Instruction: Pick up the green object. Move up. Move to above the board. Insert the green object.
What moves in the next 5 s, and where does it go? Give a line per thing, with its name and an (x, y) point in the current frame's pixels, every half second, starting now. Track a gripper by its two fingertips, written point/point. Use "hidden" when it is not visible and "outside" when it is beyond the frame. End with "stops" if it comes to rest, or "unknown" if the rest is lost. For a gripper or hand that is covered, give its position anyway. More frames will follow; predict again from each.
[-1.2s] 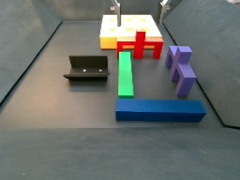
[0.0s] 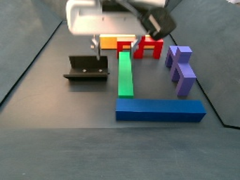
green rectangular bar: (126, 76) (126, 76) (125, 76) (125, 76) (126, 76) (126, 76) (127, 69) (129, 34) hidden hidden hidden
gripper: (99, 56)/(129, 57) (108, 69)/(135, 70) (110, 72)/(138, 73) (118, 72)/(130, 73) (119, 73)/(131, 74) (120, 74)/(132, 74) (117, 65)/(130, 65) (119, 28)/(135, 29) outside outside outside

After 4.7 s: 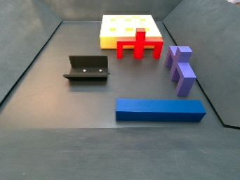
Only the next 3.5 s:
green rectangular bar: hidden hidden hidden hidden (136, 1) (137, 10) (138, 17) (140, 21)
gripper: outside outside outside outside outside (130, 6)/(139, 5) (132, 16)/(141, 15) (134, 18)/(143, 18)

